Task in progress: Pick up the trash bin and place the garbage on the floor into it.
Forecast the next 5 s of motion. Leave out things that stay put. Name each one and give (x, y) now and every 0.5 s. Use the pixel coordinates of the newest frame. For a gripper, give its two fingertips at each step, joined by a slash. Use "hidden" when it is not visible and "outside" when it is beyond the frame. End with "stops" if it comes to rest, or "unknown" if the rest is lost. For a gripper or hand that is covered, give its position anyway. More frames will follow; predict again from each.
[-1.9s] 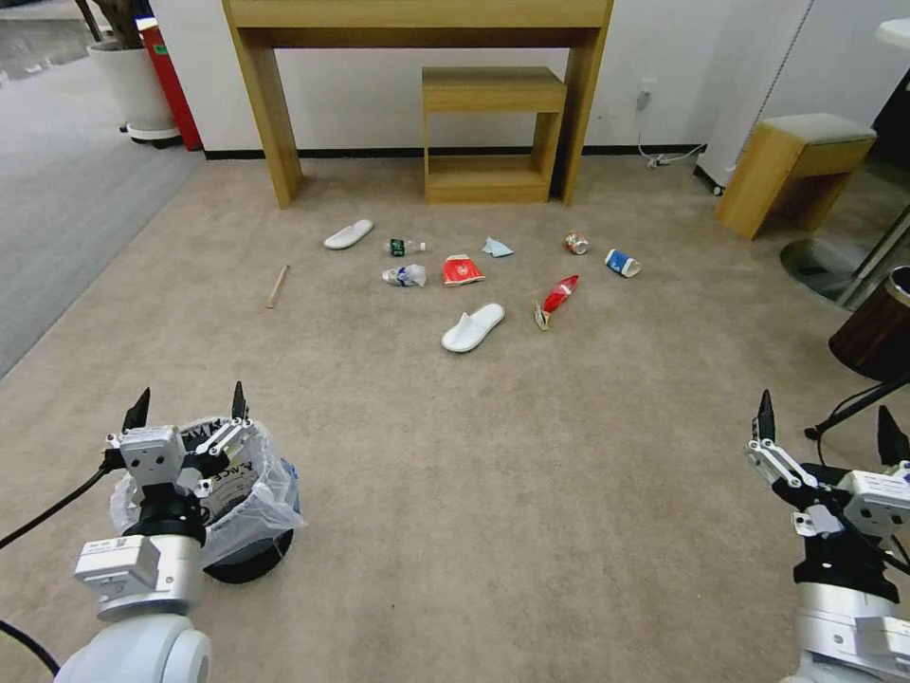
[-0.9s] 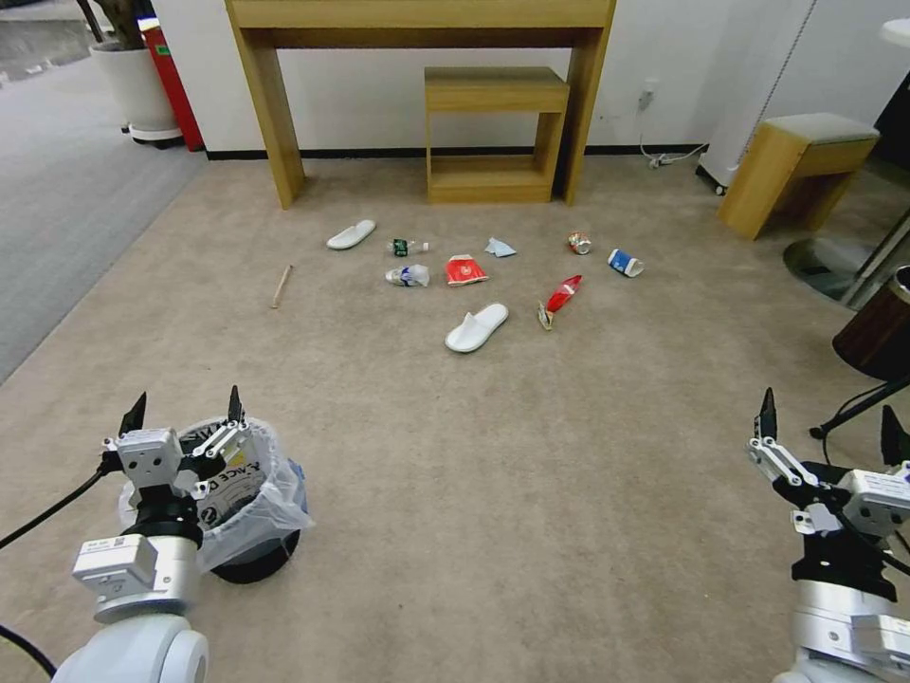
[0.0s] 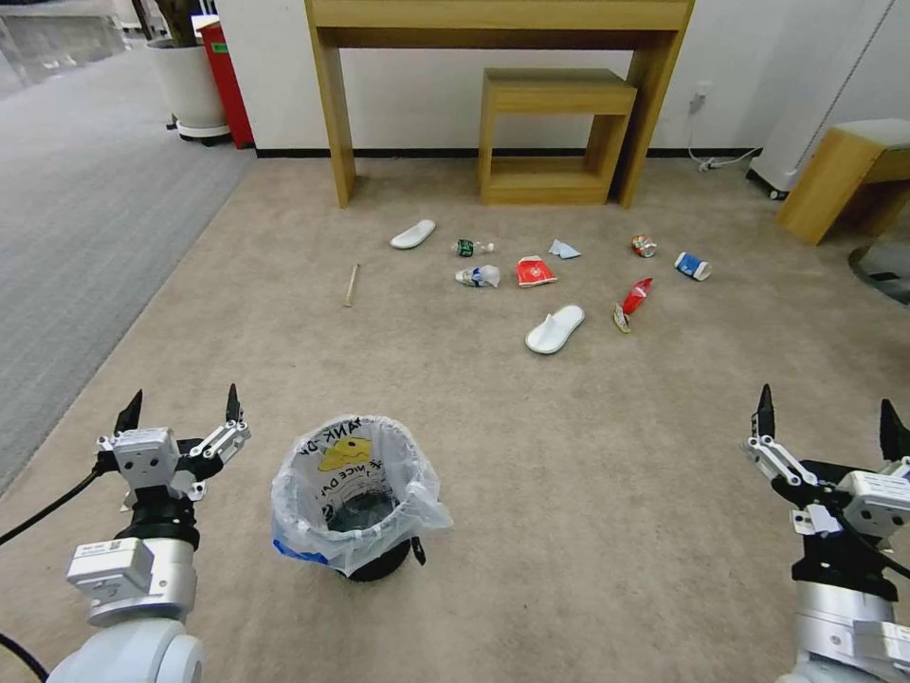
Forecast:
trash bin with plastic liner: (357, 497) (347, 497) (340, 536) (334, 575) (331, 588) (325, 586) (322, 583) (331, 584) stops
white slipper: (555, 329) (549, 329) (553, 343) (557, 358) stops
crushed bottle with blue label: (478, 276) (472, 276) (473, 287) (475, 298) stops
robot's left gripper: (144, 400)/(238, 392) (147, 400)/(240, 392) (151, 404)/(243, 396) (182, 426)/(264, 421) (229, 517)/(298, 513) (221, 568)/(286, 558) (226, 566)/(291, 556) (229, 574)/(296, 565) (220, 571)/(289, 563) (218, 573)/(285, 565) (253, 574)/(283, 570)
robot's right gripper: (885, 407)/(766, 391) (889, 408)/(768, 392) (890, 409)/(769, 392) (883, 407)/(764, 392) (870, 410)/(754, 398) (867, 407)/(751, 397) stops

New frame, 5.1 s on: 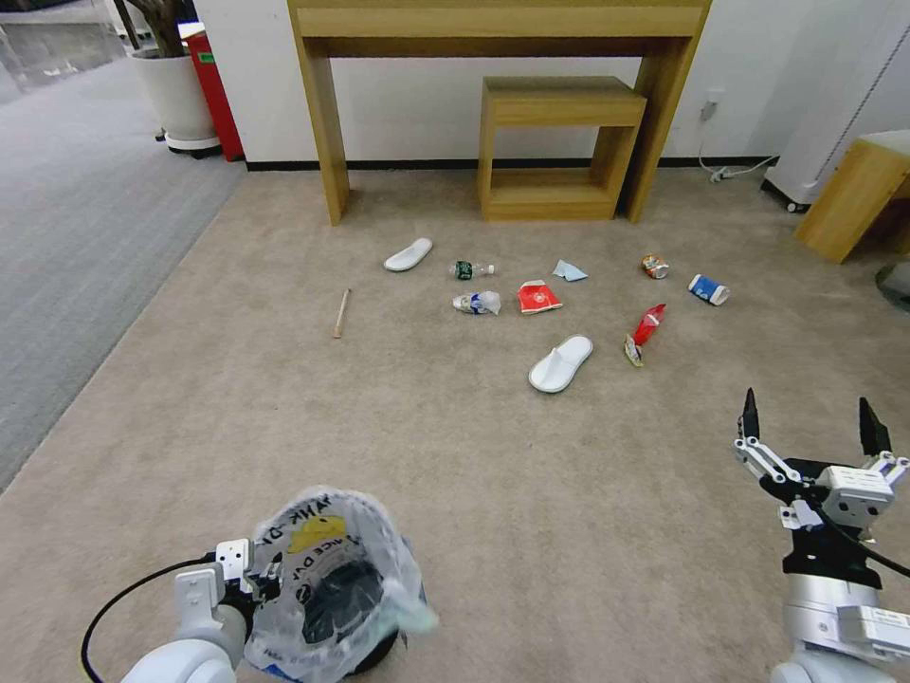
trash bin with plastic liner: (336, 586) (343, 585) (351, 579) (359, 568) (349, 540) (326, 513) (293, 514) (264, 501) (270, 497) (270, 494) (265, 502)
white slipper: (560, 364) (562, 364) (562, 364) (559, 363) (560, 363) (560, 363) (560, 363) (560, 363) (560, 366) (570, 398) (589, 470)
crushed bottle with blue label: (476, 303) (478, 303) (478, 303) (477, 302) (476, 302) (476, 302) (476, 302) (476, 302) (476, 304) (481, 327) (485, 377)
robot's left gripper: (259, 574)/(282, 570) (270, 573)/(282, 571) (281, 577)/(291, 575) (295, 568)/(295, 567) (282, 545)/(282, 545) (258, 513)/(258, 513) (212, 540)/(212, 540) (190, 521)/(190, 521) (196, 516)/(197, 516) (197, 513)/(197, 513) (190, 522)/(190, 522)
robot's right gripper: (863, 404)/(750, 394) (865, 405)/(752, 394) (867, 401)/(753, 392) (858, 379)/(747, 374) (844, 364)/(737, 362) (852, 344)/(747, 338) (830, 386)/(734, 376) (862, 373)/(761, 358) (856, 380)/(756, 363) stops

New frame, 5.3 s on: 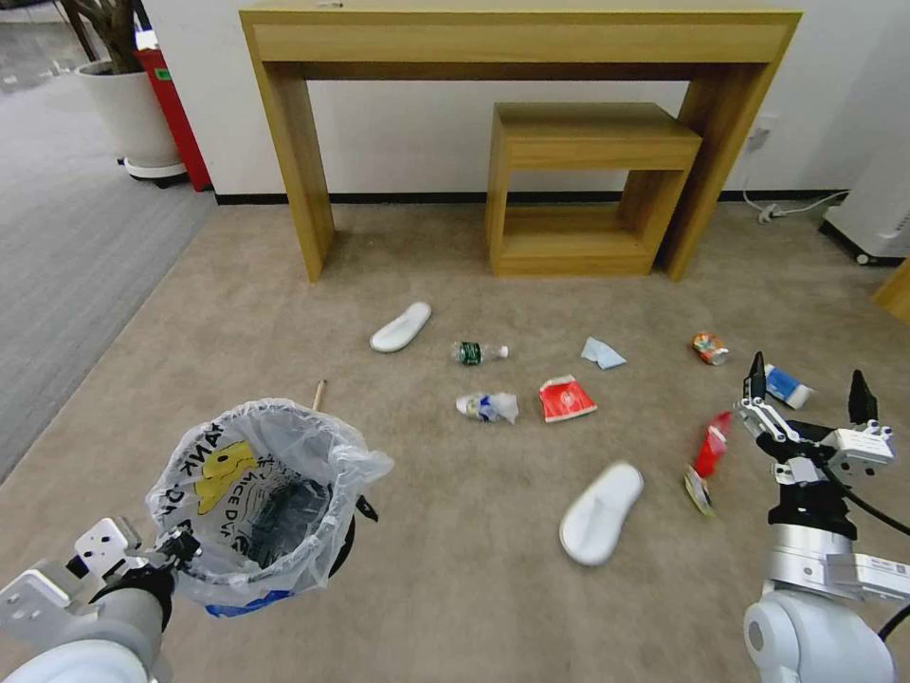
trash bin with plastic liner: (262, 507) (259, 507) (239, 506) (191, 501) (151, 497) (146, 500) (151, 500) (156, 499) (158, 500) stops
white slipper: (600, 514) (616, 582) (625, 622) stops
crushed bottle with blue label: (488, 407) (489, 453) (491, 480) stops
robot's left gripper: (188, 526)/(188, 526) (187, 530)/(188, 529) (173, 526)/(173, 526) (110, 527)/(111, 527) (74, 527)/(74, 526) (64, 532)/(64, 531) (77, 531)/(77, 531) (78, 531)/(79, 531) (80, 530)/(81, 530) (84, 530)/(85, 529) (96, 529)/(96, 528)
robot's right gripper: (857, 377)/(759, 358) (847, 381)/(751, 363) (830, 410)/(737, 390) (726, 474)/(655, 455) (652, 545)/(589, 536) (678, 580)/(612, 574) (677, 604)/(613, 599) (659, 624)/(597, 619) (634, 625)/(604, 623) (628, 625)/(618, 624) (637, 621)/(627, 620)

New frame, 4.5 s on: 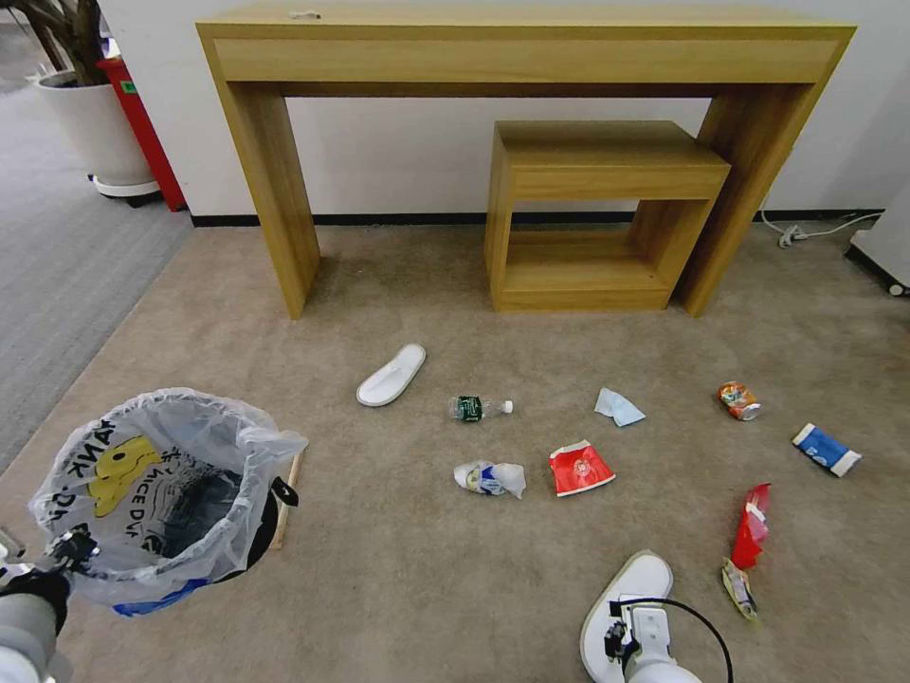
trash bin with plastic liner: (161, 501) (165, 499) (168, 498) (172, 497) (224, 502) (276, 507) (339, 529) (395, 552) (415, 550) (412, 534) (406, 521)
white slipper: (626, 620) (624, 620) (623, 619) (621, 619) (597, 510) (573, 401) (513, 362) (430, 360) (359, 400) (354, 416) (378, 433)
robot's left gripper: (84, 530)/(85, 529) (96, 529)/(96, 528) (94, 527)/(94, 527) (96, 526)/(96, 526) (124, 521)/(124, 521) (201, 521)/(201, 520) (255, 533)/(255, 533) (324, 552)/(324, 551) (347, 542)/(348, 542) (338, 522)/(338, 522) (332, 513)/(332, 513)
robot's right gripper: (628, 625)/(618, 624) (637, 621)/(627, 620) (625, 622)/(616, 621) (614, 627)/(613, 627) (622, 592)/(622, 592) (586, 424)/(586, 424) (542, 391)/(542, 391) (460, 395)/(459, 395) (387, 435)/(387, 436) (399, 454)/(399, 454) (416, 440)/(415, 444)

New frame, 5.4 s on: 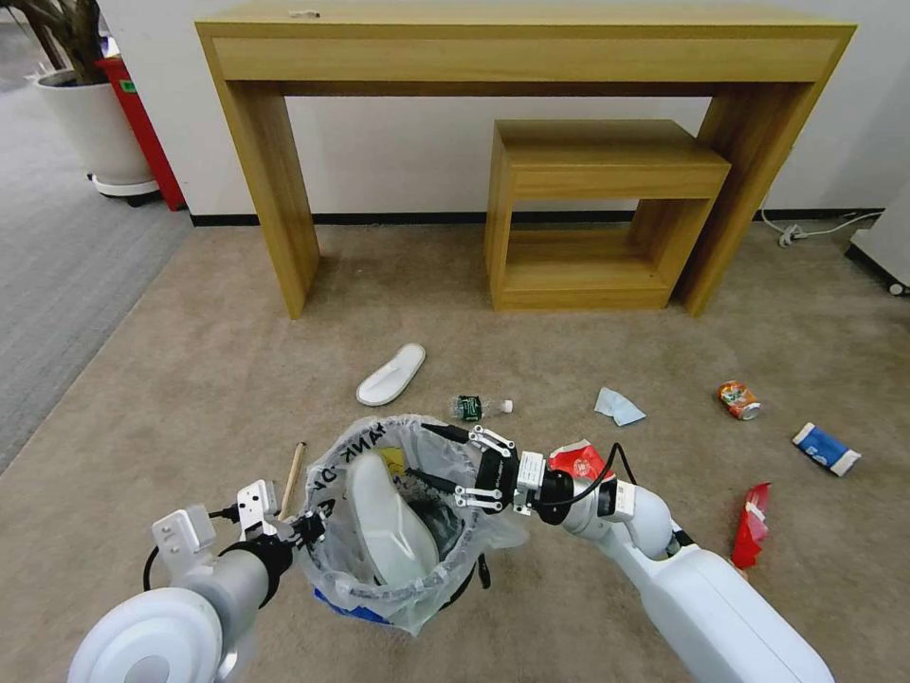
trash bin with plastic liner: (402, 522) (342, 503) (282, 483) (222, 464) (196, 464) (171, 464) (175, 466) (174, 462) (176, 463) stops
white slipper: (390, 521) (331, 504) (272, 487) (213, 470) (191, 469) (168, 468) (173, 470) (171, 467) (173, 468) (178, 472) (178, 473)
crushed bottle with blue label: hidden hidden hidden (491, 480) (491, 480) (491, 480) (491, 498) (495, 533) (497, 529) (509, 529) (570, 529)
robot's left gripper: (331, 505)/(331, 505) (319, 501)/(320, 501) (259, 481)/(260, 480) (141, 477)/(142, 477) (46, 490)/(47, 489) (91, 485)/(91, 484) (96, 485)/(96, 484) (95, 481)/(96, 481) (100, 482)/(100, 482) (105, 487)/(105, 487) (106, 489)/(106, 489)
robot's right gripper: (430, 429)/(415, 478) (446, 417)/(423, 496) (566, 315)/(509, 351) (705, 342)/(632, 350) (713, 370)/(640, 370) (700, 374)/(630, 375) (683, 377)/(616, 378) stops

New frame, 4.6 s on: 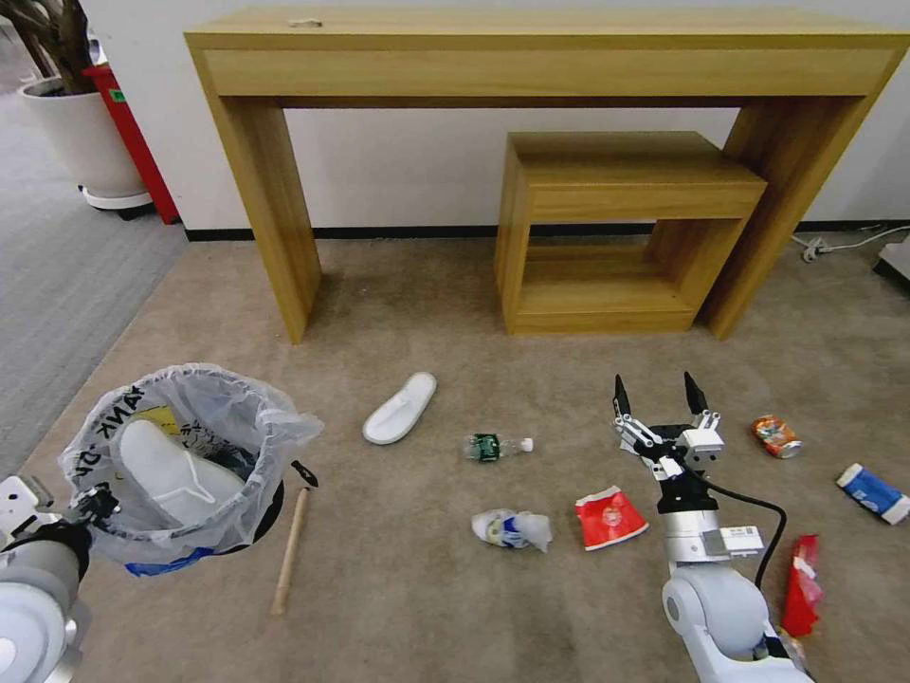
crushed bottle with blue label: (512, 529) (584, 529) (594, 529) (591, 529) stops
robot's right gripper: (686, 377)/(618, 380) (684, 378)/(616, 379) (668, 385)/(602, 386) (659, 404)/(597, 406) (624, 415)/(578, 444) (603, 440)/(579, 484) (612, 475)/(601, 525) (607, 496)/(600, 547) (594, 505)/(588, 555) (601, 512)/(596, 549) (601, 508)/(596, 541)

